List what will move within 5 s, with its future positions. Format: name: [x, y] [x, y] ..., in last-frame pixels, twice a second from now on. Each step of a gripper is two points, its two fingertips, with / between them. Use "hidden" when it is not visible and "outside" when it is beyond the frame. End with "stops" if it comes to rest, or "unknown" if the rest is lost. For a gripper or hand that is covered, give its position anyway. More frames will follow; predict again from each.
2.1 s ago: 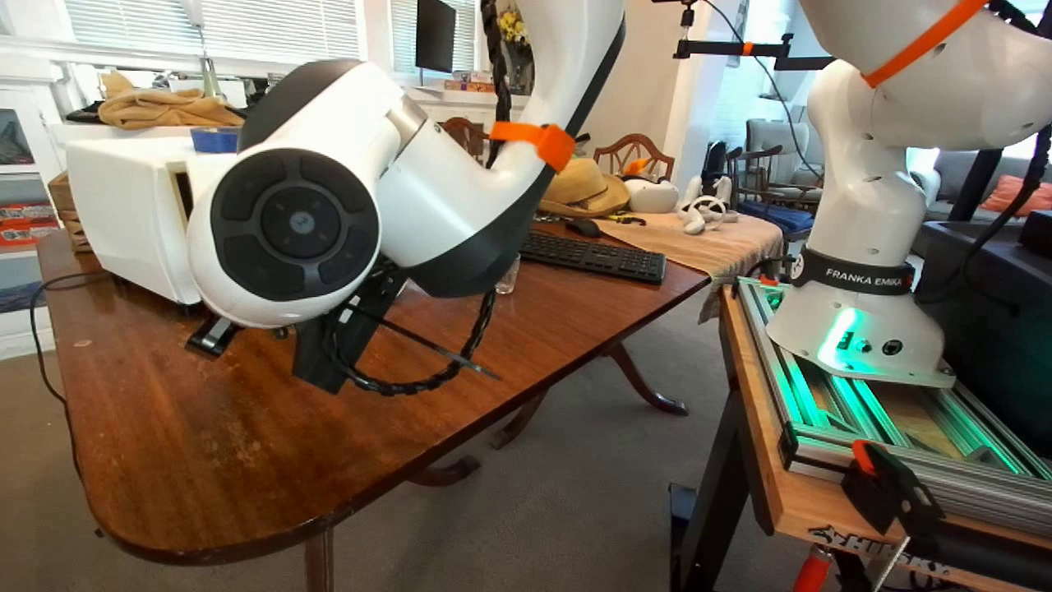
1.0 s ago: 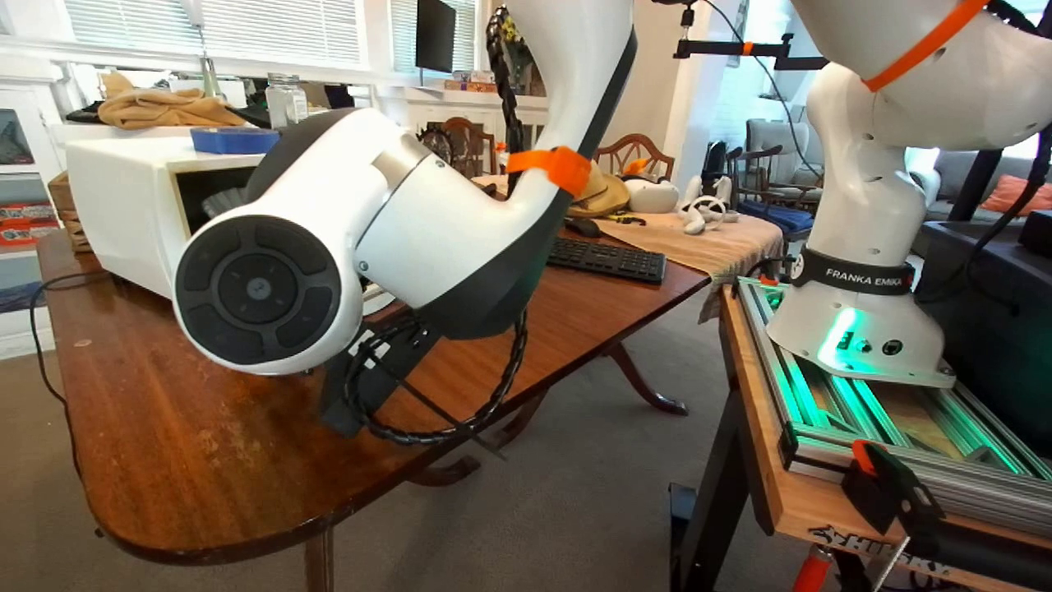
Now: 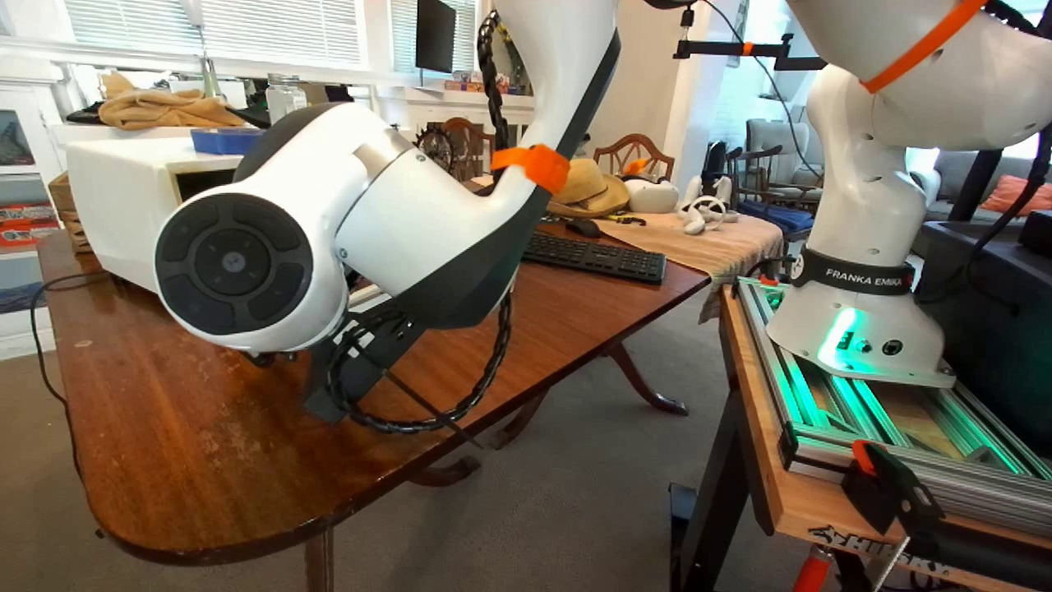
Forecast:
white toaster oven: [210, 217] [210, 217] [216, 218] [225, 220] [233, 221] [242, 222] stops
glass oven door with white handle: [321, 288] [319, 283] [321, 268] [324, 249] [328, 235] [332, 226] [332, 220] [332, 220] [332, 220] [332, 220] hidden
blue box: [235, 140] [235, 140] hidden hidden hidden [278, 145] [278, 145] hidden hidden hidden hidden
glass jar: [288, 109] [288, 109] hidden hidden hidden hidden hidden hidden [319, 112] [319, 112] hidden
gripper: [341, 286]/[287, 336] [345, 284]/[292, 332] [350, 263]/[298, 308] [365, 194]/[312, 235] [382, 150]/[331, 190] [376, 112]/[326, 154] [343, 110]/[296, 156] [324, 104]/[279, 156] [261, 101]/[213, 168] [230, 192]/[163, 263] [353, 312]/[295, 365]

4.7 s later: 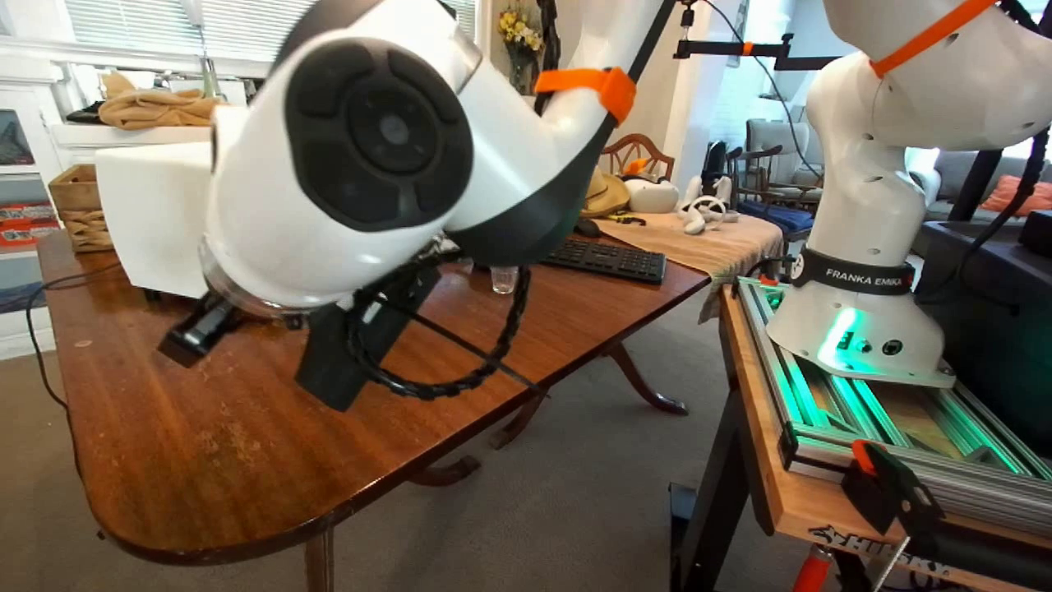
gripper: [269, 265]/[199, 331] [405, 300]/[354, 342] [446, 251]/[400, 287] [449, 249]/[404, 284] [449, 223]/[404, 251] [438, 197]/[392, 219] [432, 164]/[383, 179] [412, 136]/[360, 142] [420, 168]/[367, 182] [429, 174]/[375, 195] [416, 190]/[364, 214]

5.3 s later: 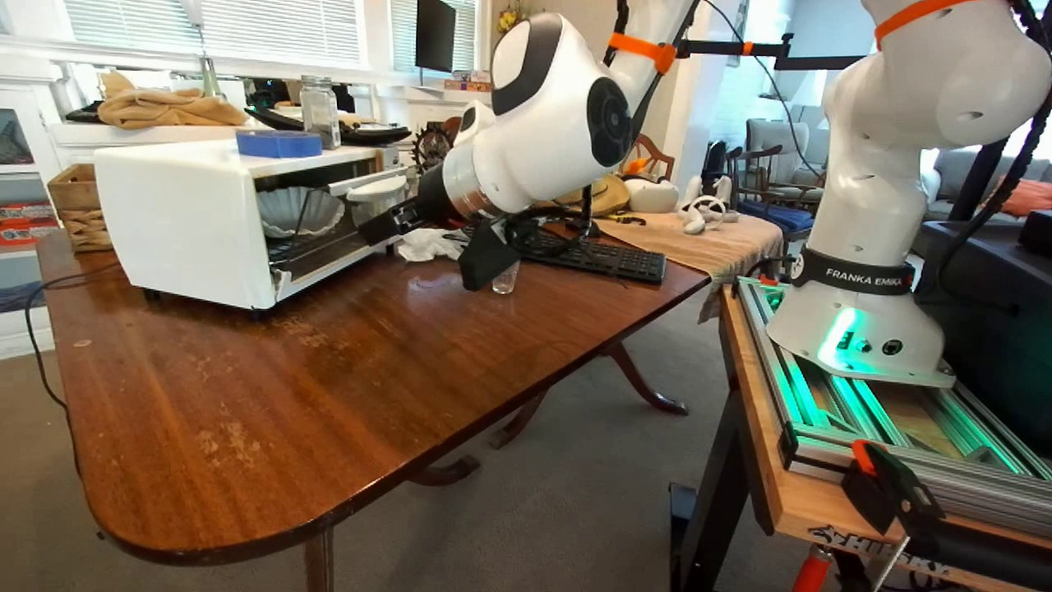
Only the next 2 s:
gripper: [411, 214]/[363, 236] [424, 229]/[383, 240] [428, 218]/[387, 227] [413, 187]/[372, 190] [394, 183]/[352, 185]

